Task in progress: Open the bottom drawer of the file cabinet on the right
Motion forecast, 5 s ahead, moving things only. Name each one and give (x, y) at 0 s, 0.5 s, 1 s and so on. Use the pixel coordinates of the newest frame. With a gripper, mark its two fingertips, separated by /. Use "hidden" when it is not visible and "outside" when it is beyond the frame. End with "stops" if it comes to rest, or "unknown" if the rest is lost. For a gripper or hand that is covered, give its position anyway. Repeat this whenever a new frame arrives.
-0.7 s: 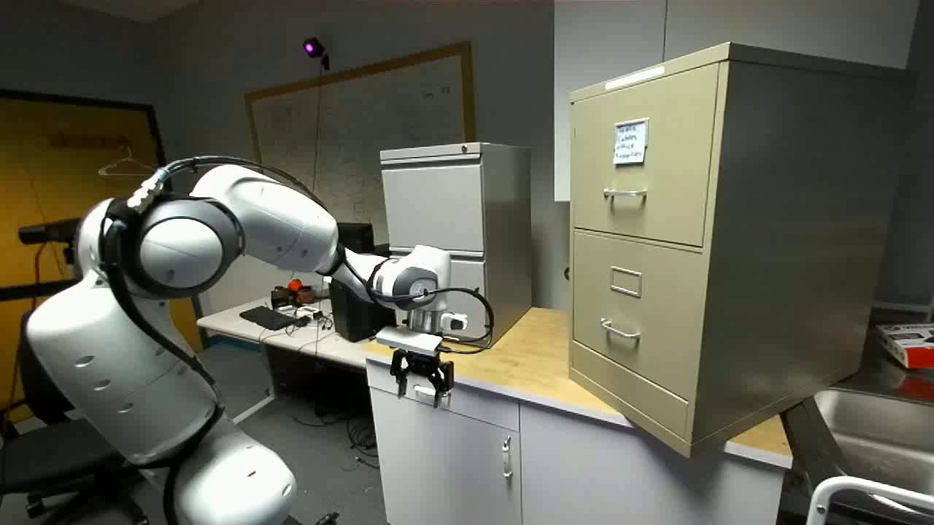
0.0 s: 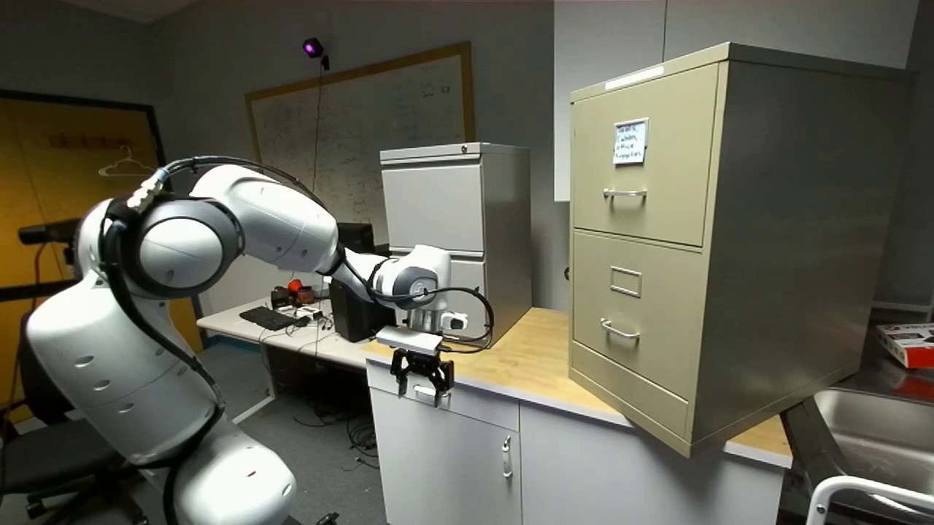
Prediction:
gripper: (437, 405)/(404, 395) (437, 405)/(404, 395) (450, 385)/(422, 372) (481, 355)/(458, 338) (520, 350)/(502, 326) (553, 351)/(538, 319) (576, 344)/(563, 307) (581, 344)/(569, 305) (577, 354)/(567, 317) (611, 349)/(600, 312) (628, 348)/(618, 311)

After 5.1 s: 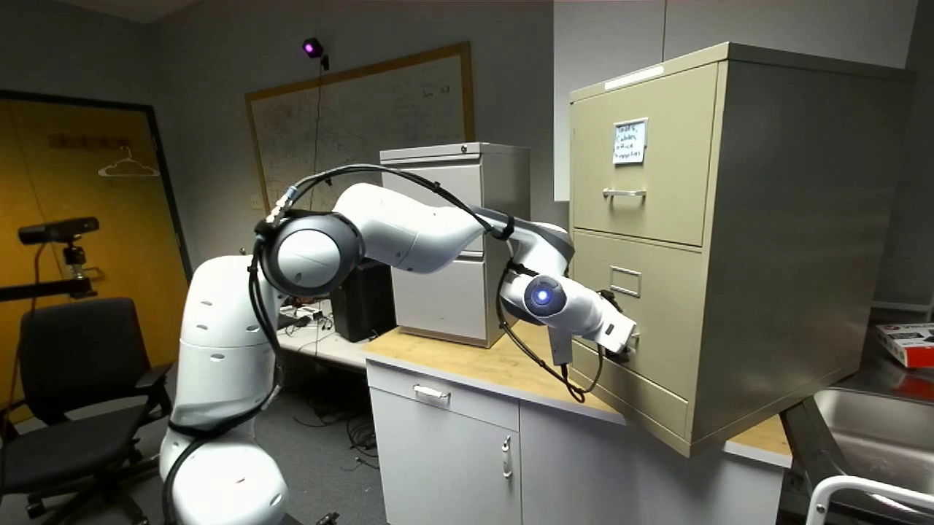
beige file cabinet drawer: (635, 309) (635, 309) (635, 309) (635, 309) (635, 309) (631, 311) (622, 318) (612, 326) (597, 333) (583, 340) (574, 345)
gripper: (629, 350)/(619, 313) (637, 368)/(631, 334) (636, 356)/(633, 339) (633, 343)/(632, 340) (631, 342)/(630, 339) (629, 343)/(628, 340) (610, 350)/(609, 347) (583, 358)/(582, 355) (555, 367)/(554, 364) (527, 377)/(526, 374) (512, 397)/(506, 379)

